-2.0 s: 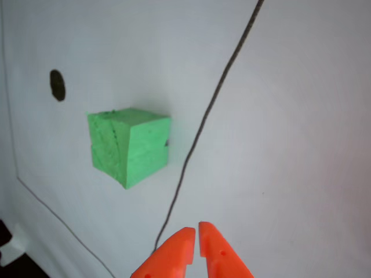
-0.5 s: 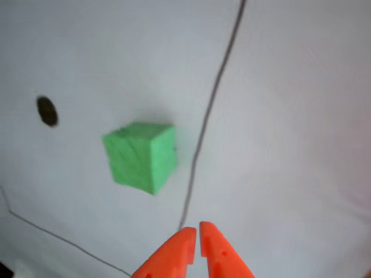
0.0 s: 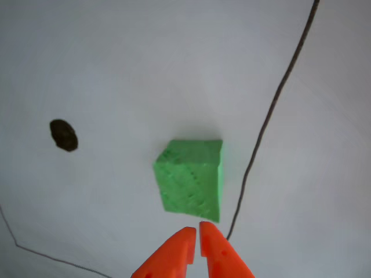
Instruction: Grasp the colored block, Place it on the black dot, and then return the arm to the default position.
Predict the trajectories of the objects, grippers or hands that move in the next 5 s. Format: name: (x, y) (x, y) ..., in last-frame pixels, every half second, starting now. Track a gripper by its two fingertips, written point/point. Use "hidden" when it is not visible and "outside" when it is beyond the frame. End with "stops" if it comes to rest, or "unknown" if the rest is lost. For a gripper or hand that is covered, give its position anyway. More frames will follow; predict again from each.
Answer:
green block: (190, 178) (199, 161) (193, 164) (165, 172) (137, 198) (119, 221) (159, 222) (173, 222) stops
orange gripper: (194, 228)/(202, 222) (194, 228)/(202, 222) (133, 229)/(202, 221) (32, 235)/(202, 221) (12, 241)/(202, 222) (6, 243)/(202, 223) (109, 221)/(207, 225) (138, 221)/(206, 229) stops

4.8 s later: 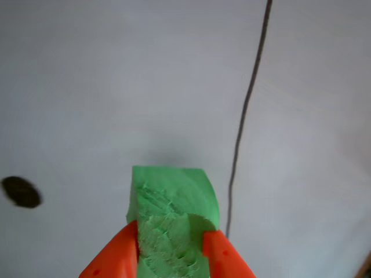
green block: (173, 223) (173, 223) (174, 223) (174, 223) (174, 224) (174, 224) (174, 224) (174, 224) (157, 224) (134, 224) (122, 199)
orange gripper: (138, 221)/(206, 229) (141, 221)/(206, 230) (143, 221)/(206, 230) (143, 221)/(206, 230) (143, 222)/(206, 231) (143, 222)/(206, 231) (143, 222)/(206, 231) (143, 222)/(206, 231) (99, 235)/(205, 228) (44, 251)/(203, 224) (0, 264)/(202, 221)

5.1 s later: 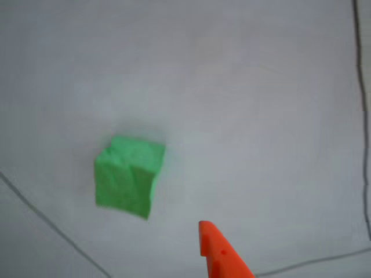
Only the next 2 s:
green block: (128, 175) (134, 119) (126, 87) (95, 92) (65, 96)
orange gripper: (0, 264)/(202, 221) (58, 238)/(202, 222) (108, 223)/(202, 222) (147, 226)/(202, 222) (185, 228)/(202, 222)

